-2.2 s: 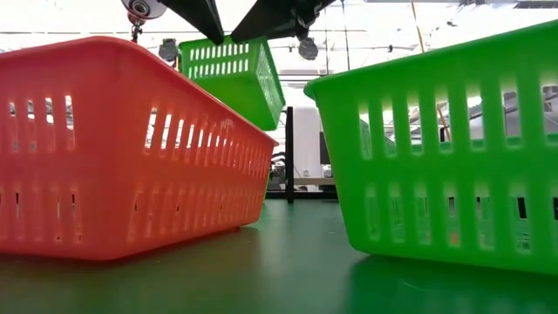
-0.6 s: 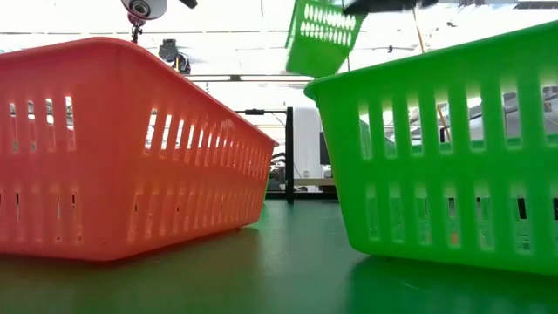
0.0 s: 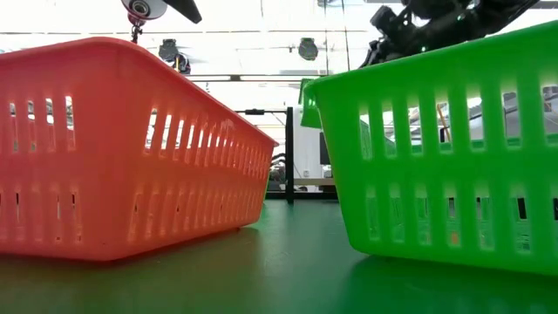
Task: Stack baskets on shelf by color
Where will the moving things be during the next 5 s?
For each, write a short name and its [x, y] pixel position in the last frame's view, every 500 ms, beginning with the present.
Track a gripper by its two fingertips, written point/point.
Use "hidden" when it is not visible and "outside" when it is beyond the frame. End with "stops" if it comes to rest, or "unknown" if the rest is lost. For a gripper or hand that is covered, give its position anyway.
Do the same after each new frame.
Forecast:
green plastic basket: [329, 105] [325, 144] [325, 155] [326, 160] stops
robot's left gripper: [200, 23]/[198, 21] [207, 18]/[204, 15] [207, 18]/[204, 15] [207, 18]/[204, 15] [207, 18]/[205, 15] [209, 16]/[206, 13] [208, 17]/[205, 13] [213, 24]/[210, 22] [220, 49]/[216, 50] [149, 127]/[133, 129] [131, 160]/[115, 165]
robot's right gripper: [339, 88]/[339, 88] [334, 128]/[334, 128] [334, 143]/[334, 143] [336, 146]/[336, 146] [337, 147]/[336, 145] [337, 146]/[336, 145] [337, 138]/[336, 137] [355, 103]/[356, 100] [371, 82]/[370, 81] [388, 91]/[385, 91] [382, 76]/[379, 79]

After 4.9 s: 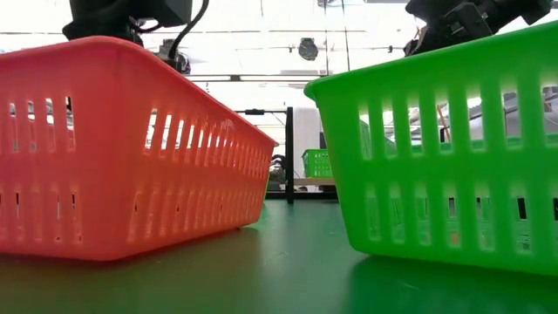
red plastic basket: hidden hidden hidden [228, 105] [243, 87] [246, 92] [248, 97] [259, 84] [270, 71] hidden hidden
robot's left gripper: [131, 158]/[114, 162] [138, 173]/[124, 178] [154, 151]/[153, 151] [200, 83]/[199, 83] [211, 78]/[211, 78] [220, 78]/[219, 79] [221, 73]/[220, 73] [228, 58]/[227, 58] [229, 40]/[225, 40] outside [211, 31]/[208, 32]
robot's right gripper: [385, 81]/[381, 83] [373, 65]/[371, 68] [327, 25]/[327, 31] [267, 12]/[271, 18] [252, 33]/[257, 38] [241, 43]/[249, 49] [240, 70]/[244, 71] [243, 77]/[243, 77] [264, 62]/[264, 62] [338, 61]/[338, 61] [381, 50]/[381, 50]

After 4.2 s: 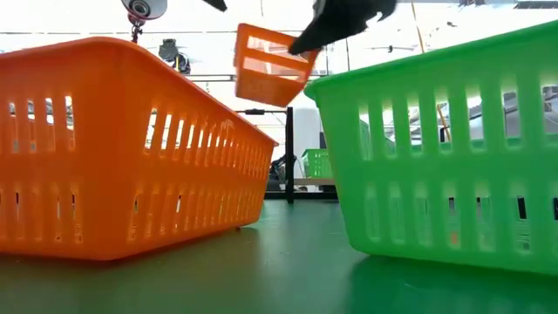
red plastic basket: [275, 65] hidden hidden hidden [423, 118] [436, 130] [438, 141] [439, 146] [439, 147] hidden hidden
robot's left gripper: [226, 12]/[223, 10] [211, 1]/outside [209, 53]/[207, 55] [208, 66]/[205, 68] [217, 60]/[212, 60] [219, 59]/[214, 59] [219, 59]/[213, 58] [219, 59]/[213, 58] [219, 59]/[213, 58] [219, 59]/[213, 58] [229, 51]/[223, 50]
robot's right gripper: [289, 56]/[289, 56] [361, 52]/[361, 52] [385, 61]/[385, 61] [404, 83]/[404, 83] [428, 115]/[427, 115] [440, 121]/[440, 121] [442, 130]/[442, 130] [442, 132]/[442, 131] [446, 148]/[442, 146] [446, 140]/[440, 136] [415, 104]/[413, 103]

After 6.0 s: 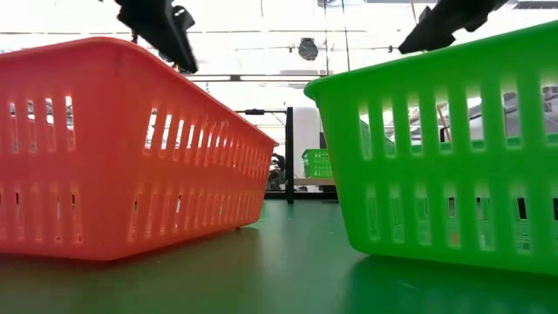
black plastic basket: [495, 188] [495, 188] [495, 188] [495, 188] [495, 188] [495, 188] [495, 188] [495, 188] [453, 103] [405, 55] [390, 55]
robot's left gripper: [195, 73]/[187, 69] [158, 95]/[145, 93] [183, 86]/[173, 81] [189, 85]/[179, 81] [198, 87]/[188, 85] [198, 87]/[189, 84] [198, 87]/[189, 84] [199, 87]/[190, 84] [198, 86]/[189, 83] [197, 84]/[188, 80] [202, 76]/[193, 70]
robot's right gripper: [403, 46]/[398, 53] [438, 29]/[429, 41] outside outside outside outside outside outside [532, 82]/[531, 82] [441, 51]/[441, 51] [417, 52]/[417, 52]

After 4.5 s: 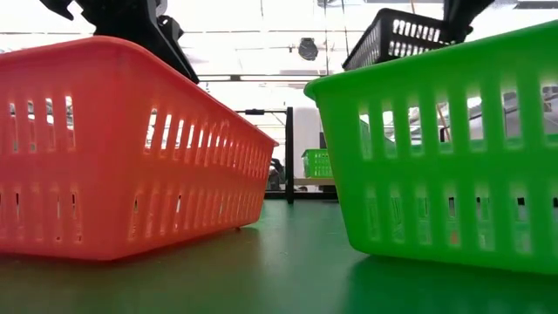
black plastic basket: [405, 55] [390, 55] [384, 78] [387, 102] [390, 125] [393, 145] [394, 153] hidden hidden hidden hidden
robot's left gripper: [197, 84]/[188, 80] [202, 76]/[193, 70] [202, 75]/[193, 69] [202, 75]/[194, 69] [202, 75]/[194, 69] [203, 75]/[194, 69] [203, 75]/[194, 68] [203, 75]/[194, 69] [216, 84]/[211, 82] [233, 107]/[236, 109] [244, 129]/[250, 133]
robot's right gripper: [441, 51]/[441, 51] [417, 52]/[417, 52] [403, 68]/[403, 68] [390, 79]/[390, 79] [389, 109]/[389, 109] [396, 137]/[396, 137] [399, 142]/[398, 142] [397, 134]/[394, 132] [379, 75]/[377, 76] [386, 41]/[382, 46] [386, 31]/[381, 36]

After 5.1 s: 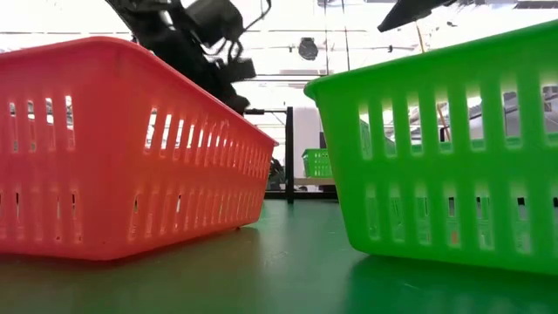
green plastic basket: hidden hidden hidden hidden hidden hidden [235, 118] [250, 96] [278, 60] [311, 43] [337, 103]
robot's left gripper: [243, 137]/[251, 144] [252, 174]/[260, 181] [238, 170]/[238, 171] [221, 156]/[219, 161] [229, 171]/[232, 175] [227, 172]/[227, 173] [229, 106]/[229, 106] [240, 70]/[240, 70] [268, 17]/[268, 17] [307, 8]/[307, 8] [334, 75]/[334, 75]
robot's right gripper: [383, 27]/[379, 32] [382, 25]/[376, 29] [382, 26]/[377, 30] [382, 26]/[377, 30] [382, 26]/[377, 30] [382, 26]/[377, 30] [386, 30]/[380, 34] [386, 31]/[381, 35] [399, 36]/[393, 41] [411, 33]/[406, 38] [419, 26]/[415, 31]

